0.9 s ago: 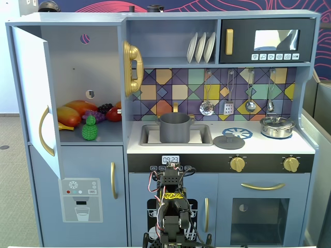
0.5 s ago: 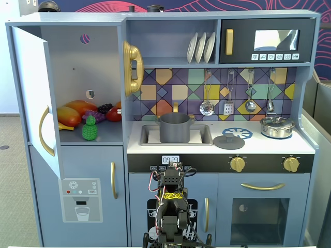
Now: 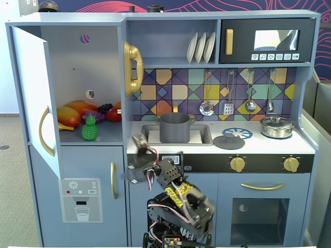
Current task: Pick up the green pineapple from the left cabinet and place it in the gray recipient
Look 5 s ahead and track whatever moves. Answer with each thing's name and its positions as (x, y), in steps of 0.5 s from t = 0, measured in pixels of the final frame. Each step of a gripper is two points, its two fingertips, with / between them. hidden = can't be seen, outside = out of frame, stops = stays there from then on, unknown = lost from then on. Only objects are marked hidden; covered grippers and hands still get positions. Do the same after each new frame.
green toy pineapple: (90, 129) (90, 129) (90, 129) (90, 129) (90, 129) (89, 128) (101, 124) (123, 118) (158, 107) (167, 105) hidden
black robot gripper: (123, 176)/(129, 168) (100, 153)/(120, 144) (86, 143)/(111, 134) (81, 141)/(104, 131) (76, 136)/(99, 128) (76, 132)/(96, 127) (89, 127)/(108, 123) (112, 123)/(129, 118) (151, 111)/(165, 109) (160, 108)/(174, 106) (165, 108)/(182, 107)

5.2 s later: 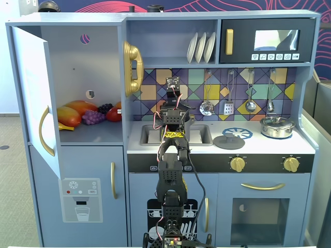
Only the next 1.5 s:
black robot gripper: (167, 109)/(185, 107) (159, 118)/(185, 117) (168, 156)/(178, 155) (169, 174)/(173, 173)

